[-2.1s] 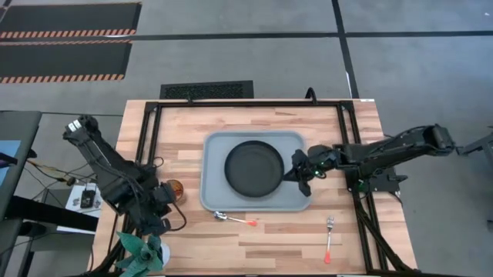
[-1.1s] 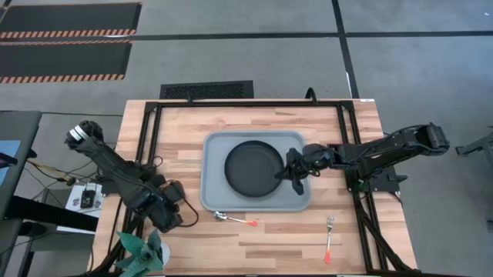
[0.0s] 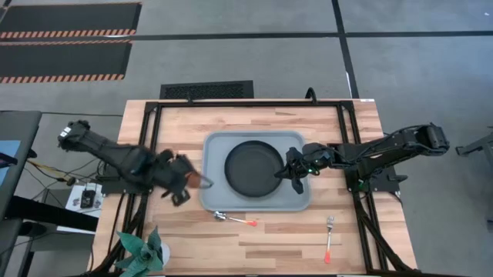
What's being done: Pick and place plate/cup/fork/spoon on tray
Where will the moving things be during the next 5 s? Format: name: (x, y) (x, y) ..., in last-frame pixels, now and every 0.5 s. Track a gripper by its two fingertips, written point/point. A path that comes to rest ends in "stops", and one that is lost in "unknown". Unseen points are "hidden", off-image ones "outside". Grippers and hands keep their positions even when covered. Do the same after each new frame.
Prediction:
amber drinking cup: (190, 179) (214, 144) hidden hidden hidden hidden hidden (214, 139) stops
robot's left gripper: (187, 180)/(187, 180) (214, 150)/(214, 150) (218, 147)/(218, 147) (217, 145)/(217, 145) (216, 146)/(217, 147) (217, 144)/(218, 147) (218, 137)/(220, 141) (210, 136)/(210, 136) (206, 148)/(206, 148) stops
robot's right gripper: (274, 176)/(274, 176) (274, 176)/(274, 176) (274, 174)/(274, 174) (274, 174)/(274, 174) (274, 174)/(274, 174) (274, 174)/(274, 173) (274, 172)/(274, 172) (276, 147)/(276, 147) (274, 142)/(274, 142) (275, 149)/(275, 149) (274, 153)/(274, 153)

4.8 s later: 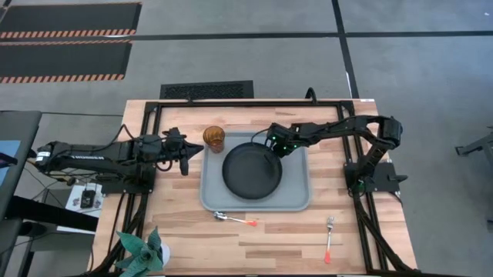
fork with orange handle: (329, 239) (329, 239) (329, 239) (329, 239) (329, 239) (329, 239) (327, 239) (316, 230) (299, 197) (293, 168) (289, 167)
robot's right gripper: (274, 152)/(274, 152) (283, 152)/(283, 152) (291, 176)/(291, 176) (316, 220)/(317, 220) (327, 237)/(333, 237) (325, 238)/(332, 238) (322, 238)/(323, 238) (308, 237)/(309, 237) (296, 190)/(296, 190) (291, 164)/(291, 164) (288, 167)/(288, 167)

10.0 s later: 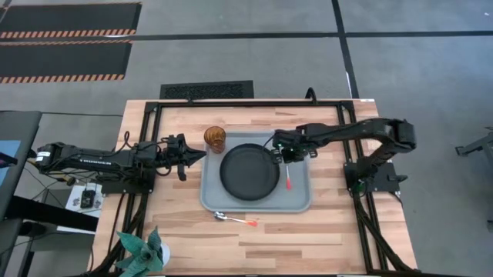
spoon with orange handle: (235, 219) (235, 219) (235, 219) (235, 219) (235, 219) (235, 219) (236, 220) (237, 221) (250, 223) (260, 215) (262, 213)
robot's left gripper: (206, 153)/(206, 153) (207, 165)/(207, 165) (206, 190)/(206, 190) (209, 220)/(209, 220) (212, 219)/(215, 221) (213, 214)/(217, 215) (216, 214)/(219, 216) (219, 215)/(219, 215) (230, 217)/(230, 217) (239, 208)/(239, 208) (242, 202)/(242, 202)
robot's right gripper: (285, 162)/(289, 161) (273, 171)/(273, 171) (272, 194)/(273, 194) (272, 207)/(272, 206) (270, 207)/(270, 206) (270, 206)/(270, 206) (270, 206)/(270, 206) (270, 208)/(270, 207) (279, 222)/(279, 221) (281, 219)/(282, 216) (273, 215)/(275, 206)

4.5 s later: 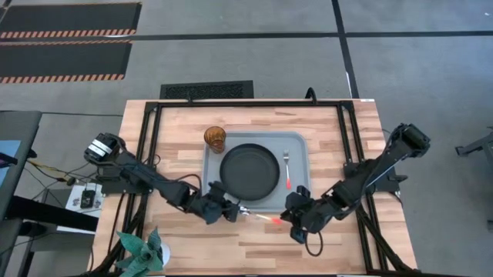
spoon with orange handle: (260, 215) (262, 213) (264, 212) (264, 212) (264, 211) (264, 210) (268, 199) (287, 173) (297, 163) stops
robot's left gripper: (239, 208)/(239, 208) (242, 202)/(242, 202) (243, 202)/(243, 202) (244, 203)/(244, 203) (246, 204)/(246, 204) (244, 203)/(245, 204) (226, 188)/(227, 189) (219, 177)/(219, 177) (214, 164)/(214, 164) (210, 163)/(210, 163) (210, 162)/(210, 162)
robot's right gripper: (281, 219)/(282, 216) (273, 215)/(275, 206) (264, 218)/(266, 206) (264, 216)/(266, 207) (264, 213)/(265, 209) (265, 211)/(265, 210) (268, 205)/(269, 204) (288, 174)/(289, 173) (296, 164)/(297, 164) stops

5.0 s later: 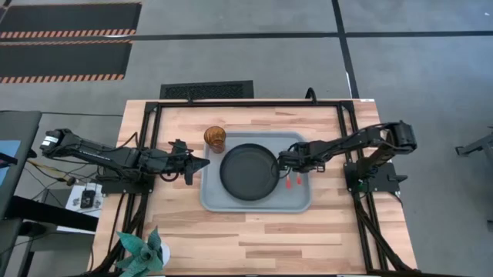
robot's right gripper: (297, 167)/(297, 167) (298, 165)/(298, 165) (297, 167)/(298, 167) (296, 168)/(298, 168) (295, 170)/(298, 170) (295, 171)/(299, 172) (295, 172)/(300, 172) (297, 170)/(302, 170) (291, 184)/(291, 183) (302, 226)/(302, 225) (295, 222)/(295, 222)

